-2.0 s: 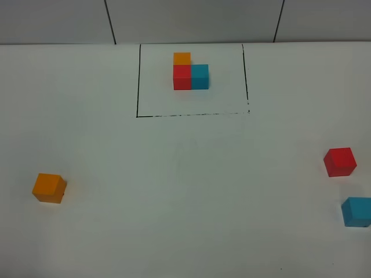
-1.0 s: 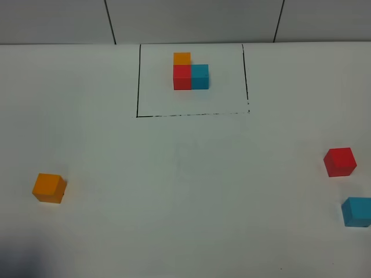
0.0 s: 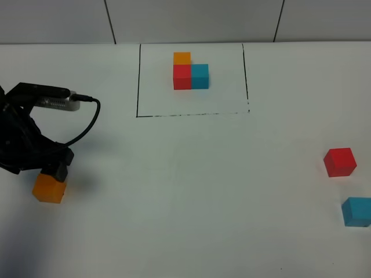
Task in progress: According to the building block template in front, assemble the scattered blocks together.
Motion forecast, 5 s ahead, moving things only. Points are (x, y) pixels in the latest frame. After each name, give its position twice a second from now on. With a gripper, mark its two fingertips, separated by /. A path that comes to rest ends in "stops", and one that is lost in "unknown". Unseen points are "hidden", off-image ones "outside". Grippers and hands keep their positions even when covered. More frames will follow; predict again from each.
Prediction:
orange cube: (49, 188) (49, 188) (49, 188) (49, 188) (49, 188) (49, 179) (107, 136) (144, 125) (169, 128) (188, 130) (188, 130)
left gripper: (60, 181)/(15, 173) (66, 190)/(22, 184) (72, 200)/(28, 195) (71, 201)/(28, 196) (66, 197)/(31, 192) (61, 183)/(32, 179) (118, 146)/(95, 137) (154, 140)/(139, 125) (175, 145)/(168, 126) (192, 149)/(190, 127) (191, 150)/(190, 128)

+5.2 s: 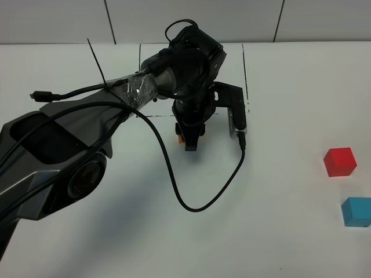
left gripper: (191, 150)/(190, 128) (195, 149)/(192, 121) (190, 111)/(179, 95) (106, 88)/(97, 72) (38, 94)/(23, 82) outside outside outside outside outside outside

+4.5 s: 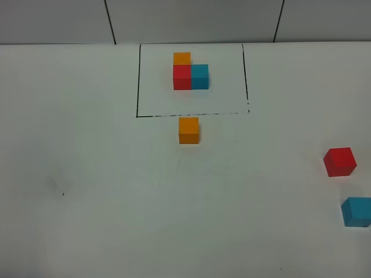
right gripper: outside outside outside outside outside outside outside outside (343, 170)/(370, 164) (324, 167)/(366, 160) (327, 168)/(359, 162)

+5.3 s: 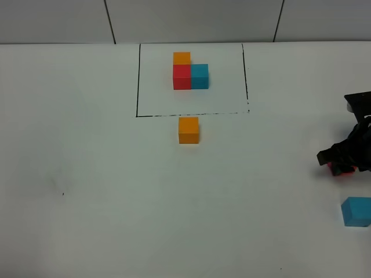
red cube: (341, 161) (309, 153) (243, 159) (208, 154) (189, 157) (186, 158) (188, 155) (187, 152) (187, 151) stops
right gripper: (332, 170)/(356, 166) (299, 163)/(327, 161) (230, 169)/(258, 169) (195, 165)/(221, 164) (177, 167)/(202, 166) (174, 168)/(198, 167) (175, 165)/(200, 164) (175, 162)/(199, 161) (174, 160)/(199, 160) stops

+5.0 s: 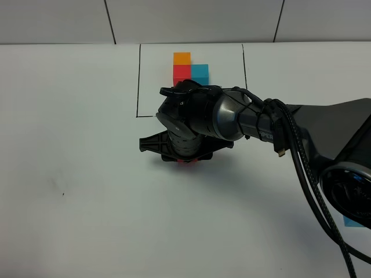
right gripper: (176, 158)/(199, 157) (175, 158)/(200, 157) (168, 154)/(208, 152) (175, 149)/(231, 144) (243, 155)/(303, 145) (325, 189)/(370, 189) (342, 212)/(370, 212) (339, 212)/(370, 212) (336, 211)/(370, 211) (337, 214)/(370, 214) (335, 218)/(370, 217)

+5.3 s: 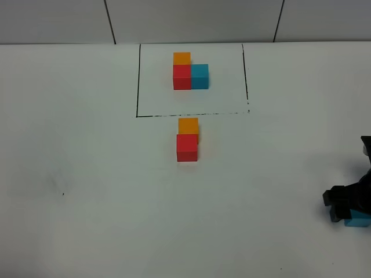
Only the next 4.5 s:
blue cube: (358, 212) (357, 196) (302, 156) (250, 142) (226, 146) (219, 147) (218, 147) (215, 147) (211, 147) (209, 147)
right gripper: (334, 220)/(370, 219) (348, 207)/(370, 196) (308, 175)/(311, 153) (260, 162)/(257, 139) (236, 165)/(234, 141) (229, 168)/(227, 143) (229, 168)/(226, 144) (226, 169)/(223, 144) (222, 169)/(220, 144) (220, 170)/(217, 144)

